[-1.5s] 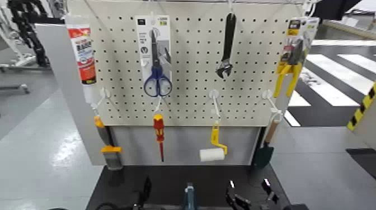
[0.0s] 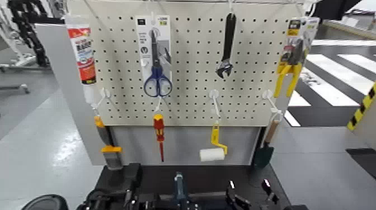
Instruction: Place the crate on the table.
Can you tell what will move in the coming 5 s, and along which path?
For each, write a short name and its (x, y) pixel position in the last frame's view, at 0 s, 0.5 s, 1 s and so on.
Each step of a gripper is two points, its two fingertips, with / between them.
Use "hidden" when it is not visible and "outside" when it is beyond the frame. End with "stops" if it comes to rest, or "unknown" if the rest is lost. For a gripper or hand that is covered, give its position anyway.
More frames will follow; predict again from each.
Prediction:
dark blue crate with handle: (185, 204) (186, 202) (187, 200) (184, 198) (181, 196) stops
left gripper: (198, 205)/(196, 209) (196, 197)/(195, 202) (194, 189)/(193, 195) (193, 182)/(193, 190) (195, 180)/(194, 186) (197, 179)/(196, 186) (199, 178)/(197, 185) (193, 171)/(188, 180) (191, 170)/(177, 185) (175, 170)/(159, 190) (159, 171)/(140, 194)

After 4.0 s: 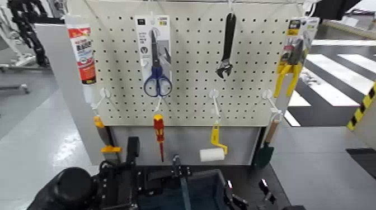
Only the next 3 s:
left gripper: (191, 170)/(177, 185) (175, 170)/(159, 190) (159, 171)/(140, 194) (136, 170)/(107, 168) (132, 182)/(98, 179) (130, 188)/(92, 185) (130, 188)/(91, 185)

